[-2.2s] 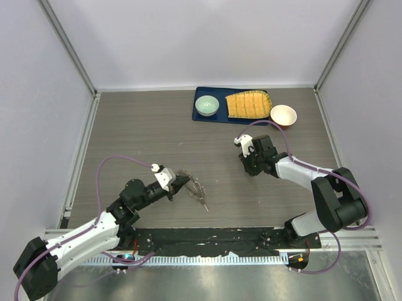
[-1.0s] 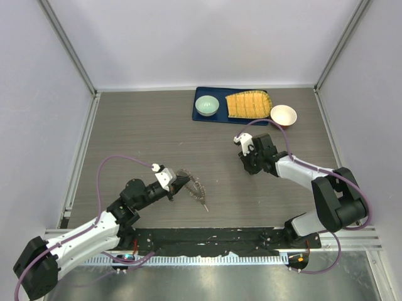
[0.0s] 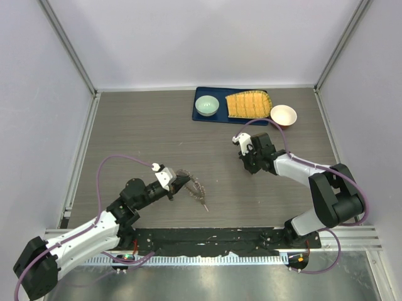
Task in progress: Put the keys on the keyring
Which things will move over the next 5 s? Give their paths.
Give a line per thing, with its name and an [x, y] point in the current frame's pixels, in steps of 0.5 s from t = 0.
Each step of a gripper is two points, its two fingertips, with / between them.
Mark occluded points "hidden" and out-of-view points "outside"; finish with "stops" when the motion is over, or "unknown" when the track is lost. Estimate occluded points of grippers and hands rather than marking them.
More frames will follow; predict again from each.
large metal disc with keyrings: [191, 186] [192, 186] [196, 192] [198, 195] [199, 198] stops
robot's left gripper: [190, 177]/[190, 178] [191, 179]/[191, 179] [194, 185]/[195, 185] [198, 191]/[198, 191] [198, 190]/[198, 190] [198, 188]/[198, 188] [198, 189]/[198, 189] [199, 189]/[199, 189] [199, 190]/[199, 190] stops
robot's right gripper: [246, 168]/[246, 167] [235, 168]/[235, 168] [220, 177]/[220, 177] [215, 183]/[215, 183] [210, 186]/[210, 186] [207, 186]/[207, 186] [206, 187]/[206, 187] [206, 188]/[206, 187] [206, 188]/[206, 188] [206, 188]/[206, 188] [206, 192]/[206, 191]

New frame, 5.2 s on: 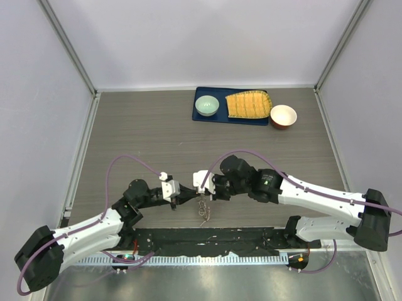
robot's left gripper: [200, 193]/[200, 193] [200, 193]/[200, 193] [201, 192]/[201, 192] [203, 193]/[203, 193] [202, 191]/[202, 191] [201, 189]/[201, 189] [202, 191]/[202, 191] [202, 191]/[202, 192] [205, 191]/[205, 191] [207, 191]/[207, 191] [208, 191]/[208, 191]
robot's right gripper: [205, 193]/[205, 193] [206, 193]/[206, 193] [207, 191]/[207, 191] [208, 192]/[208, 192] [206, 192]/[206, 188] [210, 190]/[211, 182] [208, 190]/[208, 186] [208, 190]/[208, 190] [209, 190]/[209, 190] [212, 189]/[212, 189] [213, 188]/[213, 188]

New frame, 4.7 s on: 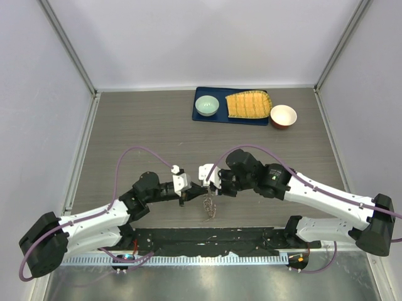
large metal disc with keyrings: [209, 198] [209, 198] [205, 193] [204, 185] [203, 181] [203, 186] [205, 185] [206, 184] [208, 184] [207, 184] [209, 187]
robot's left gripper: [208, 191]/[208, 191] [208, 190]/[208, 190] [202, 183]/[202, 183] [203, 177]/[203, 177] [204, 172]/[204, 172] [202, 174]/[202, 174] [203, 175]/[203, 176] [203, 175]/[203, 175] [206, 174]/[206, 174] [205, 173]/[206, 175] [203, 171]/[207, 178]
robot's right gripper: [212, 189]/[212, 189] [213, 188]/[213, 188] [209, 186]/[209, 186] [206, 185]/[206, 185] [205, 184]/[208, 174] [213, 171]/[217, 162] [210, 169]/[212, 160] [209, 173]/[210, 167] [208, 174]/[208, 170] [209, 173]/[209, 173] [209, 178]/[209, 178]

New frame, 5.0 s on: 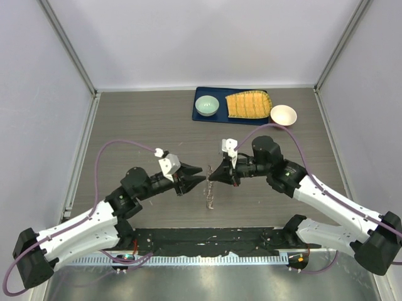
large metal disc with keyrings: [209, 186] [207, 198] [207, 195] [207, 194] [209, 195] [211, 197] [210, 194] [209, 191] [209, 192] [207, 192] [205, 186]
robot's left gripper: [203, 170]/[206, 177] [206, 182]/[207, 188] [207, 190]/[207, 192] [205, 182]/[205, 185] [209, 186]/[209, 189] [209, 187]/[209, 190] [208, 187]/[209, 190] [208, 183]/[208, 186] [208, 184]/[209, 187] [208, 185]/[208, 185] [204, 178]/[204, 178]
robot's right gripper: [209, 178]/[209, 178] [209, 187]/[209, 187] [209, 188]/[209, 188] [209, 187]/[209, 187] [210, 189]/[210, 189] [210, 189]/[210, 189] [210, 185]/[210, 185] [210, 184]/[210, 184] [210, 184]/[210, 184] [209, 185]/[210, 180] [211, 181]/[215, 170]

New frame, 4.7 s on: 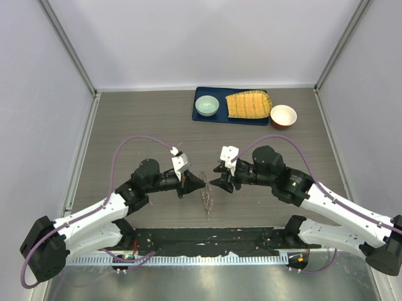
large metal disc with keyrings: [206, 191] [204, 181] [207, 179] [209, 181] [209, 183] [208, 185] [209, 184] [210, 185] [208, 187] [210, 191] [211, 192]
small silver key: [209, 187] [208, 177] [209, 175] [212, 177] [213, 180] [212, 182] [212, 182] [213, 181] [212, 184] [212, 187] [214, 188]
robot's left gripper: [205, 184]/[205, 184] [203, 171]/[203, 171] [205, 169]/[205, 169] [207, 173]/[207, 174] [207, 175]/[207, 175] [208, 177]/[208, 177] [208, 175]/[208, 175] [206, 174]/[206, 174] [206, 179]/[206, 179] [208, 184]/[208, 184] [210, 185]/[210, 185]
robot's right gripper: [211, 182]/[213, 171] [210, 183]/[216, 168] [213, 173]/[221, 160] [212, 172]/[216, 163] [212, 172]/[213, 168] [210, 177]/[211, 173] [212, 177]/[215, 170] [214, 171]/[220, 161] [216, 175]/[220, 164] [215, 185]/[216, 175] [215, 184]/[215, 181]

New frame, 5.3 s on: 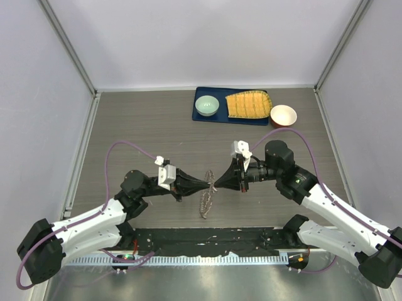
large metal disc with keyrings: [207, 193] [209, 196] [202, 198] [209, 192] [209, 192] [209, 190] [210, 188] [214, 185] [217, 181] [221, 182] [219, 192]
small silver key: [214, 189] [216, 192] [217, 191] [215, 184] [214, 184] [213, 184] [214, 182] [217, 180] hidden hidden hidden
robot's left gripper: [210, 185]/[210, 185] [212, 188]/[212, 188] [215, 187]/[215, 187] [212, 183]/[212, 183] [211, 181]/[211, 181] [211, 180]/[212, 180] [211, 179]/[211, 179] [202, 173]/[206, 185] [202, 172]/[208, 186] [202, 172]/[208, 186] [209, 175]/[212, 185]
robot's right gripper: [215, 184]/[215, 184] [214, 188]/[214, 188] [212, 189]/[212, 187] [219, 176]/[221, 170] [216, 182]/[217, 175] [213, 182]/[214, 176] [213, 180]/[213, 180] [219, 173]/[219, 173] [224, 177]/[224, 177] [226, 175]/[226, 175] [222, 182]/[222, 182]

